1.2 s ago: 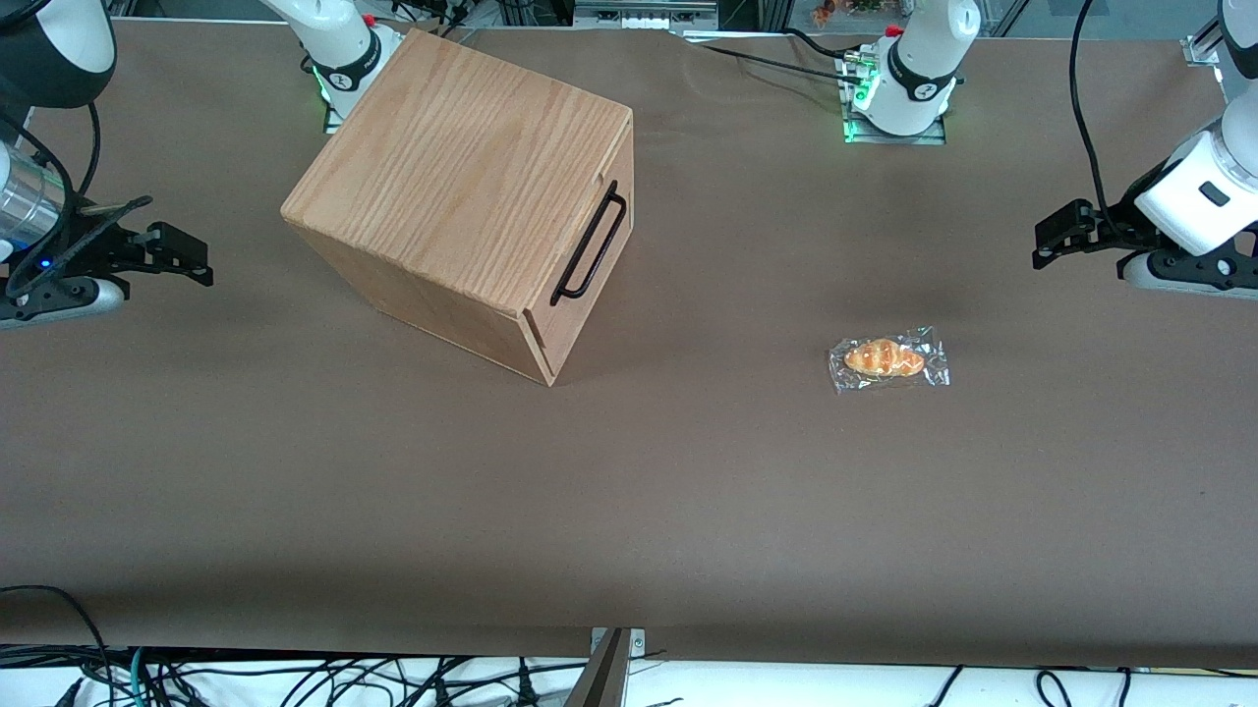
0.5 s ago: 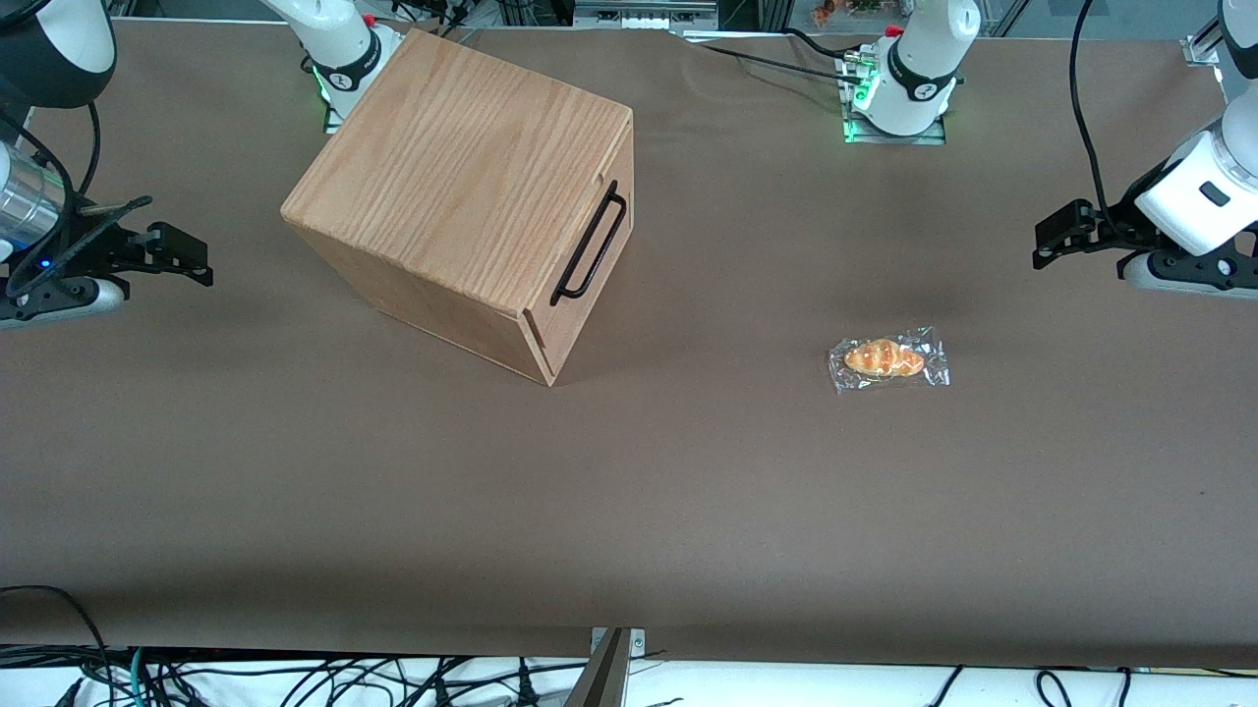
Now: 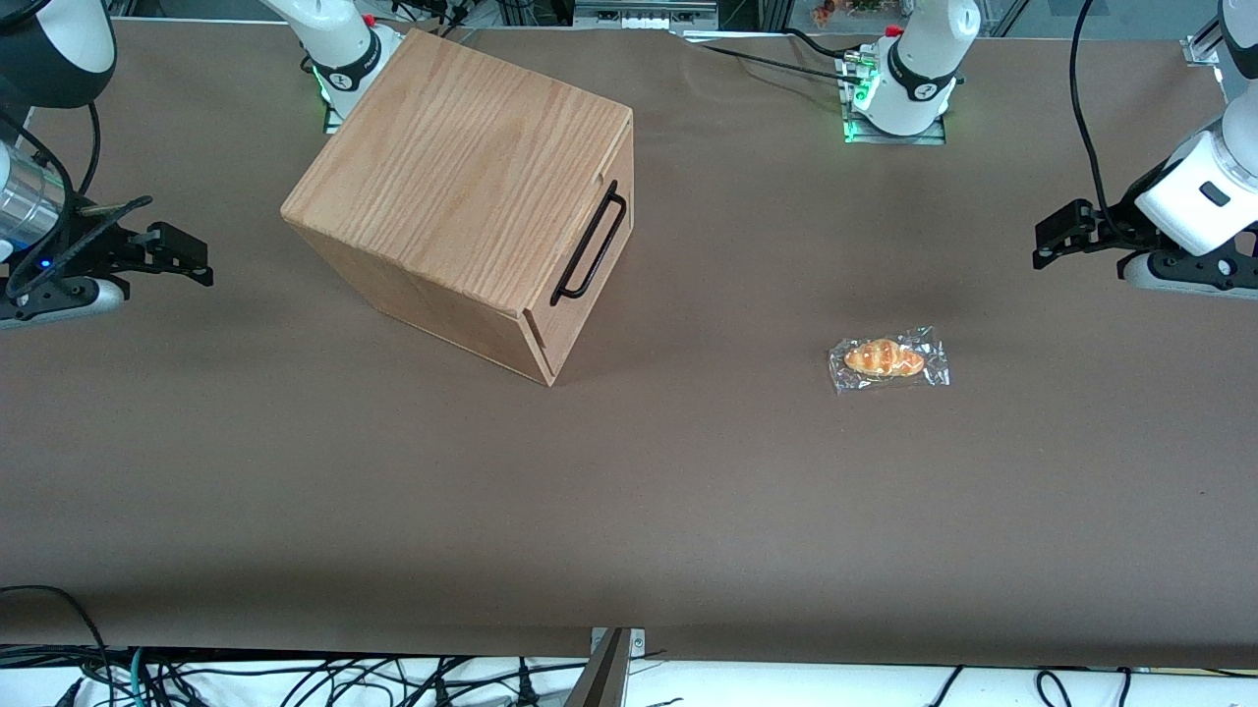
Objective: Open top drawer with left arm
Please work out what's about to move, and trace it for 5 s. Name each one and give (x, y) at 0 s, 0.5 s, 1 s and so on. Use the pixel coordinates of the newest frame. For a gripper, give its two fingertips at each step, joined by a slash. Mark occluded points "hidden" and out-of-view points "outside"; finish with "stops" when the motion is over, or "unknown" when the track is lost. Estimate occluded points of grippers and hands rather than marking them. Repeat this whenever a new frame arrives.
wooden drawer with black handle: (513, 210) (513, 210) (513, 210) (513, 210) (513, 210) (513, 210) (513, 210) (513, 210) (515, 211) (529, 218) (563, 234)
gripper: (1038, 262)/(1117, 270) (1038, 262)/(1117, 270) (1038, 262)/(1116, 270) (1033, 263)/(1111, 272) (914, 282)/(973, 297) (734, 274)/(789, 298) (625, 250)/(679, 275) (593, 239)/(646, 265) (587, 241)/(640, 264) (599, 259)/(652, 280) (629, 294)/(683, 311)

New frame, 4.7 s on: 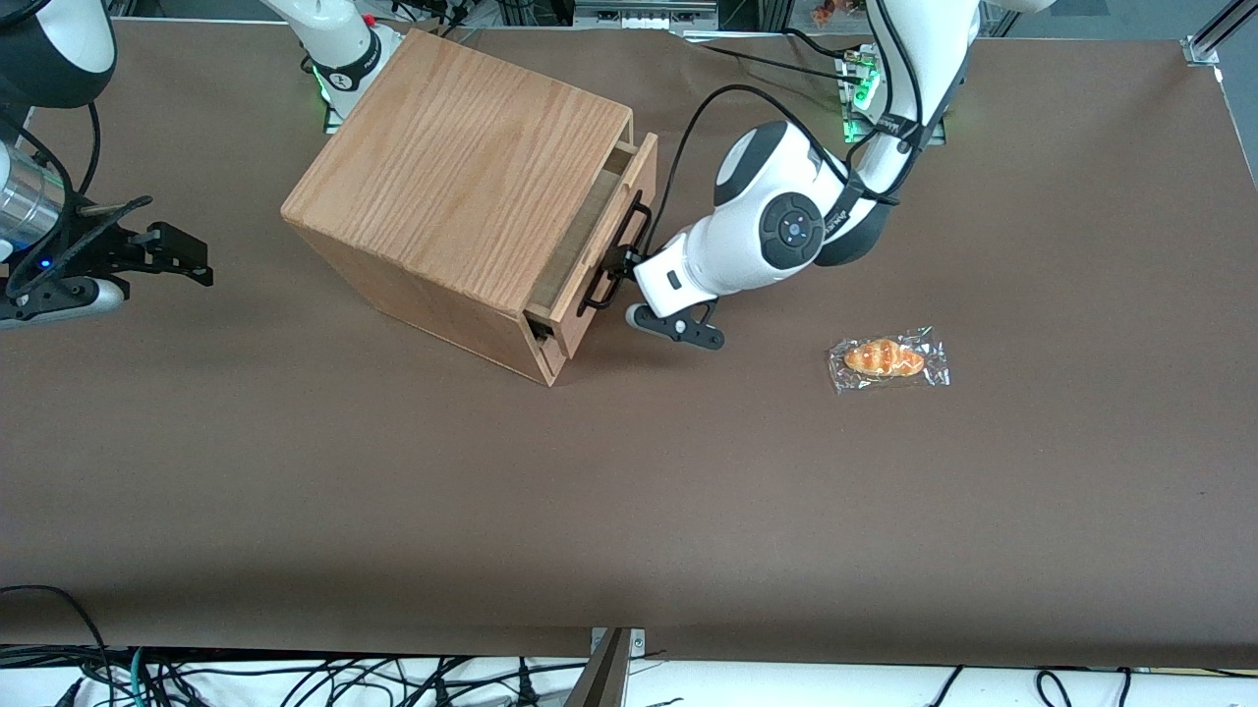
wooden drawer with black handle: (541, 224) (585, 243) (602, 252) (622, 260) stops
gripper: (609, 273)/(662, 292) (650, 309)/(704, 324) (663, 313)/(718, 328) (692, 329)/(747, 342) (687, 314)/(745, 327) (796, 344)/(854, 346) (936, 371)/(996, 371) (1065, 332)/(1132, 336) (1060, 229)/(1143, 241) (1038, 242)/(1117, 254) (1040, 249)/(1120, 261)

